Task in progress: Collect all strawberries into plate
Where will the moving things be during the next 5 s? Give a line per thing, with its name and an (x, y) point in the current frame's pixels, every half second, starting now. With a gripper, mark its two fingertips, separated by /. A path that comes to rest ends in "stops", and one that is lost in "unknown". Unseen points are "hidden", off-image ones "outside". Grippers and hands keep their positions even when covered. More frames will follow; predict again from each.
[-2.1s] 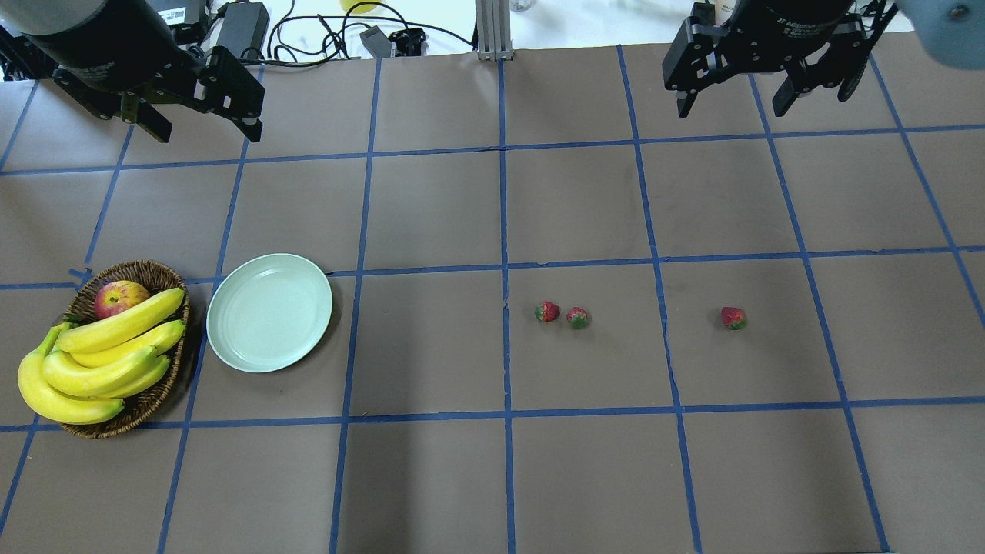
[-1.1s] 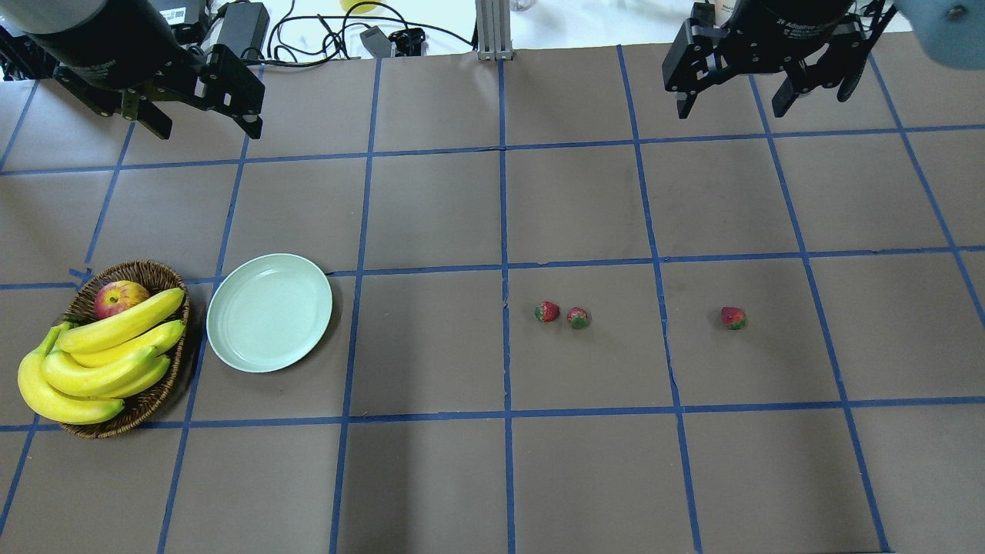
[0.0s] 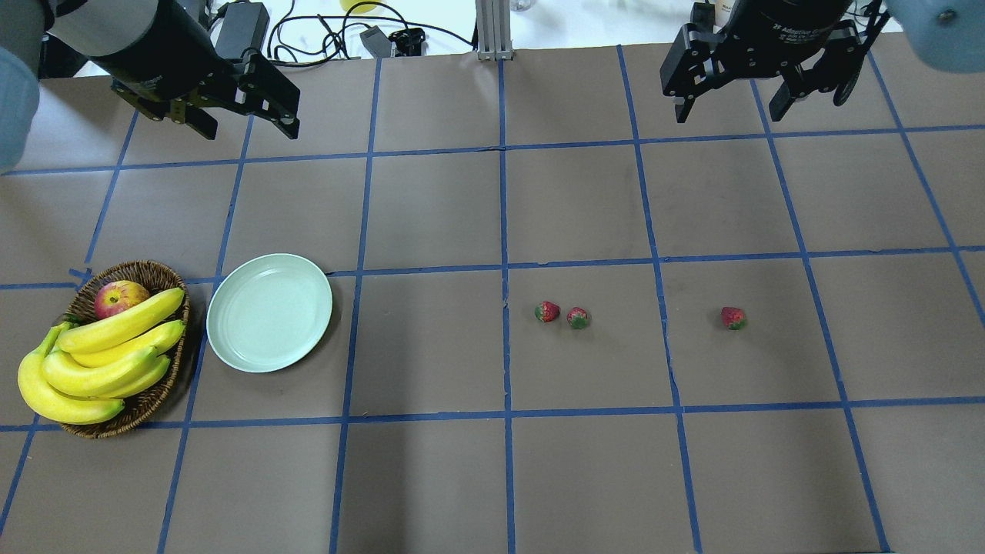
robot's left gripper: (218, 132)/(293, 131) (219, 129)/(295, 127) (211, 139)/(288, 136) (201, 142)/(280, 140) (194, 152)/(273, 153) (193, 152)/(273, 154) (193, 155)/(273, 157) (180, 145)/(263, 147) (167, 155)/(254, 156) (166, 155)/(252, 156) (177, 148)/(260, 148)
robot's right gripper: (683, 115)/(770, 114) (682, 116)/(769, 115) (682, 117)/(769, 117) (681, 117)/(768, 116) (681, 117)/(768, 116) (680, 117)/(768, 116) (680, 118)/(767, 117) (680, 120)/(767, 119) (680, 120)/(767, 120) (678, 141)/(763, 140) (678, 181)/(752, 179)

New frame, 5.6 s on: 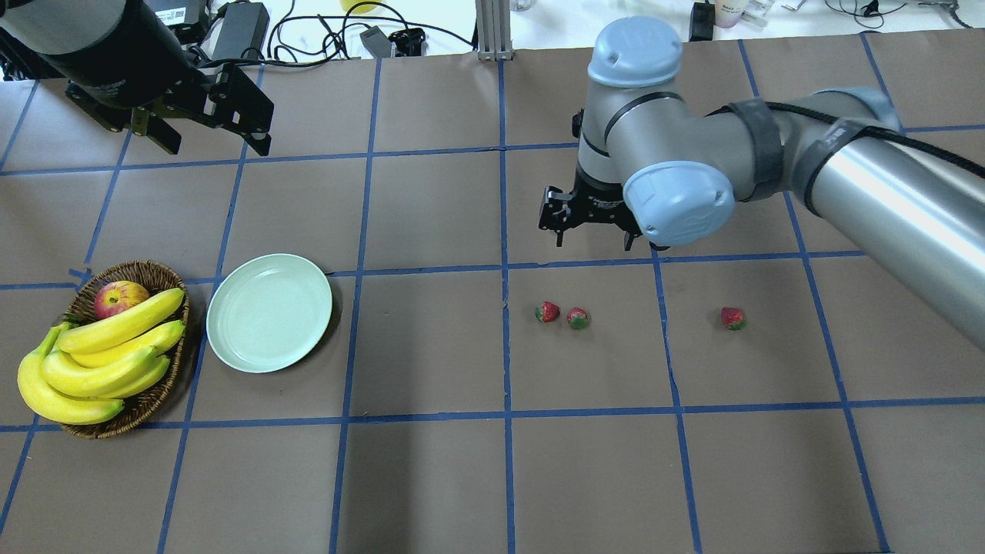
red strawberry: (546, 311) (546, 311) (546, 311) (542, 310) (515, 305) (460, 301) (438, 316) (445, 323) stops
red strawberry with green top: (577, 319) (577, 319) (577, 319) (577, 319) (577, 319) (577, 319) (577, 319) (577, 319) (579, 319) (580, 319) (540, 315)
robot's right gripper: (566, 238)/(628, 243) (522, 283)/(578, 290) (517, 305)/(569, 312) (524, 309)/(558, 314) (520, 301)/(539, 304) (443, 298)/(463, 302) (429, 319)/(450, 322) (448, 292)/(505, 297) (555, 298)/(608, 301) (565, 311)/(611, 313) (561, 303)/(579, 305)

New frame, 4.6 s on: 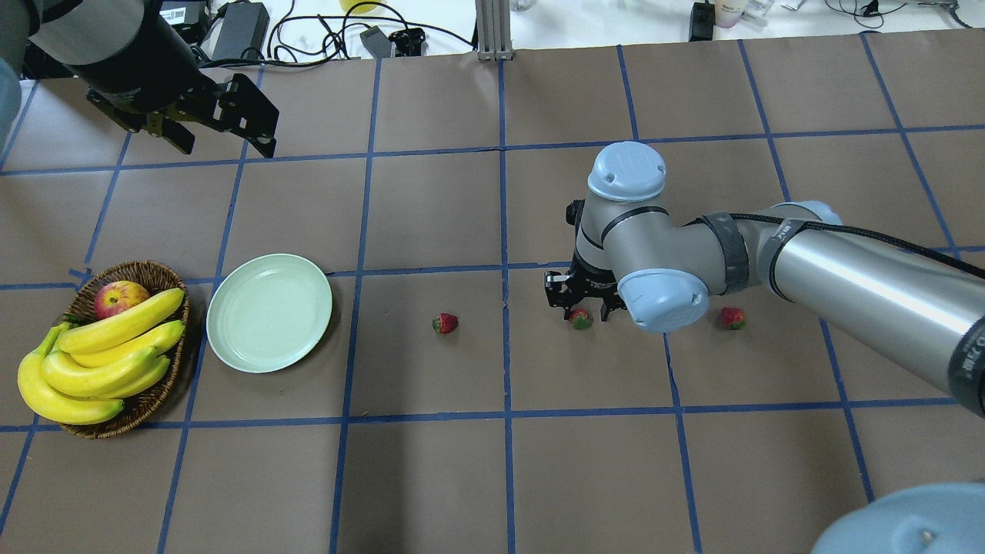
red strawberry with green top: (580, 319) (529, 315) (479, 312) (468, 320) (475, 319) stops
red strawberry: (733, 317) (733, 317) (733, 317) (733, 317) (733, 317) (733, 317) (733, 317) (735, 317) (725, 305) (634, 286) (510, 276)
robot's left gripper: (194, 147)/(270, 150) (192, 142)/(268, 145) (186, 144)/(265, 145) (172, 143)/(250, 143) (167, 143)/(245, 142) (175, 149)/(252, 148) (168, 136)/(248, 136) stops
robot's right gripper: (567, 311)/(608, 313) (551, 299)/(569, 302) (474, 301)/(491, 307) (457, 310)/(484, 318) (522, 271)/(577, 276) (660, 256)/(714, 251) (719, 291)/(770, 285) (716, 315)/(761, 309) (725, 314)/(744, 311) (635, 275)/(655, 274) (496, 269)/(516, 272)

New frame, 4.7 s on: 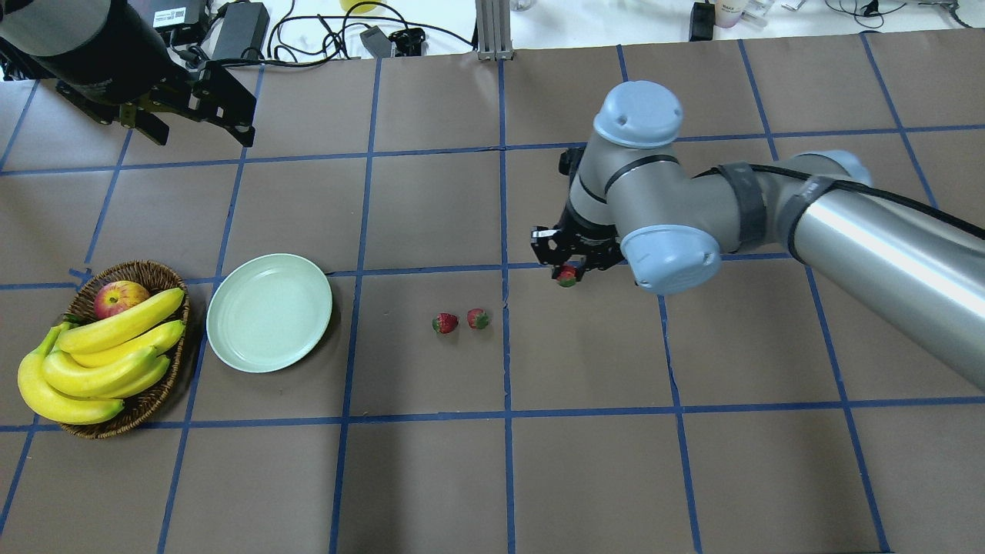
red strawberry: (566, 275) (471, 281) (452, 301) stops
robot's left gripper: (169, 139)/(249, 139) (169, 139)/(248, 140) (169, 139)/(248, 140) (170, 140)/(249, 140) (198, 142)/(273, 141) (313, 175)/(378, 171) (389, 226)/(446, 219) (406, 275)/(458, 266) (416, 292)/(460, 282) (426, 301)/(459, 294) (439, 309)/(464, 305)
robot's right gripper: (561, 271)/(581, 273) (462, 276)/(481, 280) (451, 287)/(475, 292) (458, 265)/(516, 269) (569, 184)/(643, 181) (641, 113)/(727, 111) (645, 111)/(733, 111) (651, 109)/(740, 110) (668, 104)/(757, 107) stops

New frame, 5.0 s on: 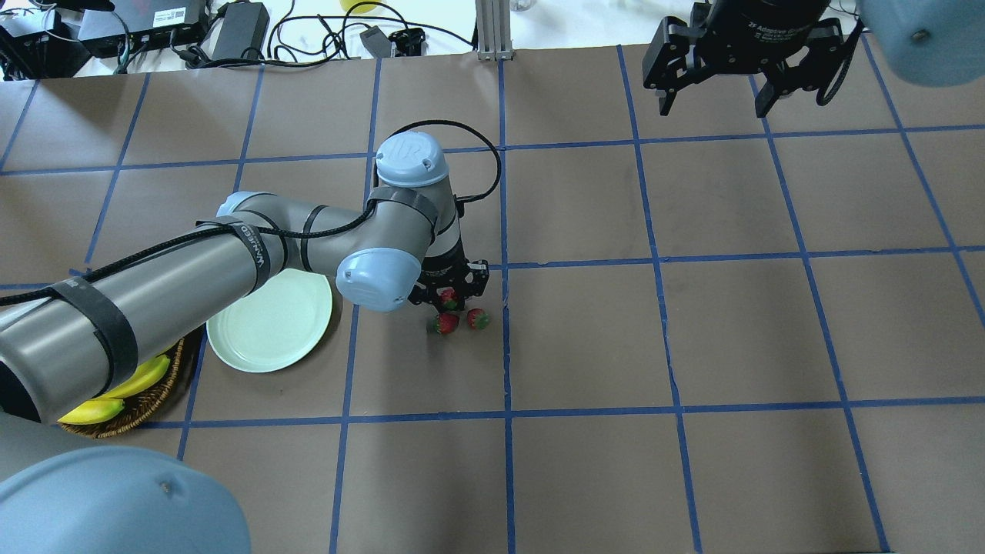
red strawberry: (448, 299) (445, 286) (381, 257) (302, 258) (268, 296) (274, 350) (262, 329) (263, 333) stops
robot's left gripper: (439, 309)/(464, 305) (441, 298)/(460, 295) (377, 266)/(397, 264) (292, 261)/(312, 261) (257, 294)/(276, 295) (244, 299)/(286, 301) (269, 284)/(325, 285) (367, 294)/(421, 302) (408, 300)/(453, 321) (421, 315)/(462, 337) (432, 320)/(457, 335)

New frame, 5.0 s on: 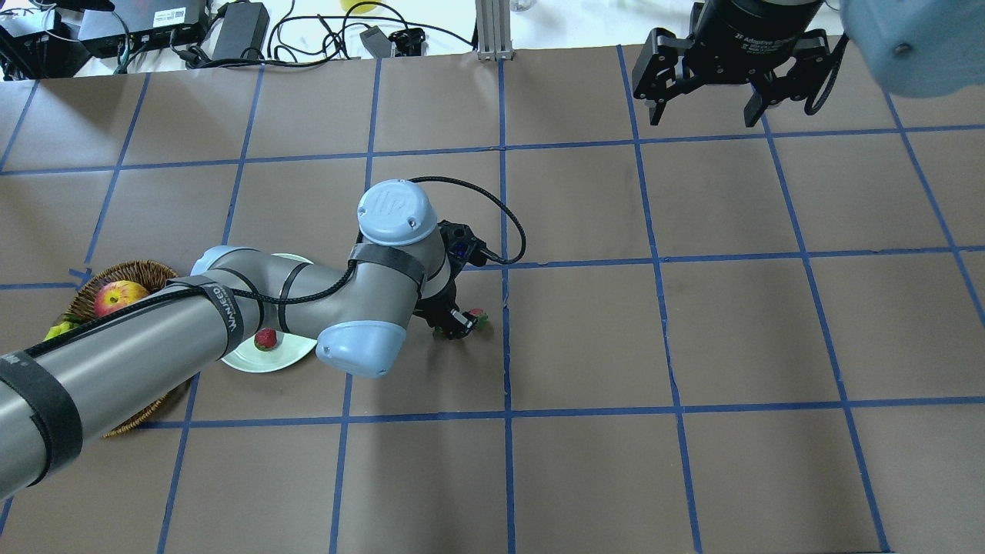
robot's left gripper: (433, 320)/(456, 335) (432, 302)/(448, 312) (356, 274)/(374, 280) (286, 302)/(304, 306) (268, 311)/(293, 316) (298, 278)/(353, 282) (377, 296)/(435, 282) (428, 321)/(477, 292) (446, 325)/(489, 294) (464, 327)/(488, 311) (463, 318)/(480, 308)

